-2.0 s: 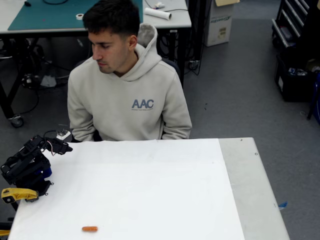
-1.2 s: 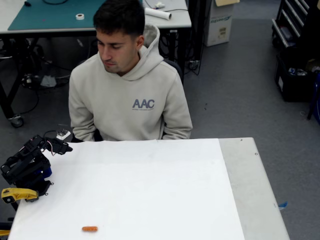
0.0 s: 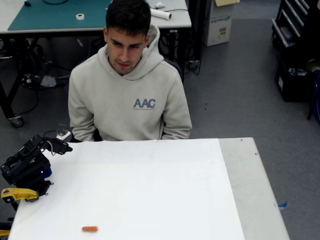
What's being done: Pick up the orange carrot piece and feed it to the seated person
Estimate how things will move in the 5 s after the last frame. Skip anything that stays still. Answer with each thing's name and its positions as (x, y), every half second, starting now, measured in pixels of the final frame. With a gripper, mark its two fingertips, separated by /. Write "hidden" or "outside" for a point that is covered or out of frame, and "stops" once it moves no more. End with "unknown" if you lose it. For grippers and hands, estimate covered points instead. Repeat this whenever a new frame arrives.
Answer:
gripper: (73, 150)/(73, 150) (73, 150)/(73, 150) (73, 150)/(73, 150) (73, 150)/(73, 150) (73, 150)/(73, 150) (78, 151)/(78, 151) (97, 159)/(97, 159) (104, 174)/(104, 174) (106, 194)/(106, 194) (103, 204)/(103, 204) (92, 223)/(92, 223)

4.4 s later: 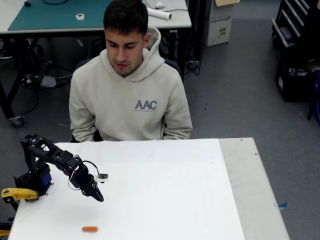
gripper: (104, 200)/(104, 200) (93, 222)/(93, 222) (92, 224)/(92, 224) (88, 228)/(81, 238) (87, 229)/outside (87, 232)/outside (87, 232)/(86, 233) (86, 231)/(86, 231) (89, 230)/(89, 230) (90, 231)/(86, 239) (85, 224)/(80, 233)

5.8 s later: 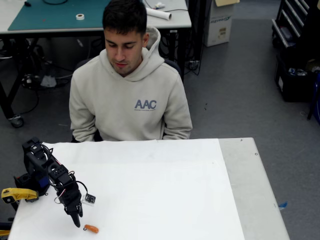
orange carrot piece: (91, 229) (91, 229) (91, 229) (91, 229) (92, 228) (94, 228) (107, 209) (123, 151) (121, 88) (119, 80) (118, 77)
gripper: (83, 217)/(80, 226) (84, 217)/(78, 226) (89, 222)/(82, 231) (87, 225)/(81, 234) (90, 225)/(84, 234) (89, 226)/(88, 228) (103, 222)/(102, 223) (130, 152)/(129, 154) (124, 93)/(124, 93) (123, 85)/(123, 84) (123, 82)/(123, 81)

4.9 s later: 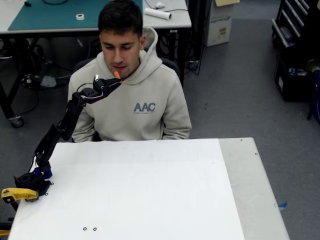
orange carrot piece: (118, 77) (117, 77) (116, 76) (116, 72) stops
gripper: (122, 82)/(123, 81) (122, 81)/(122, 79) (118, 78)/(118, 76) (125, 84)/(125, 79) (128, 89)/(128, 89) (134, 99)/(134, 99) (143, 121)/(143, 121) (134, 132)/(134, 132) (110, 154)/(110, 154) (91, 161)/(91, 161) (84, 163)/(84, 163)

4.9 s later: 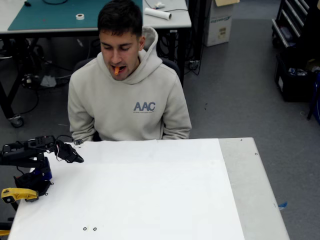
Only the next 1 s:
gripper: (84, 161)/(84, 161) (82, 162)/(82, 162) (80, 151)/(80, 151)

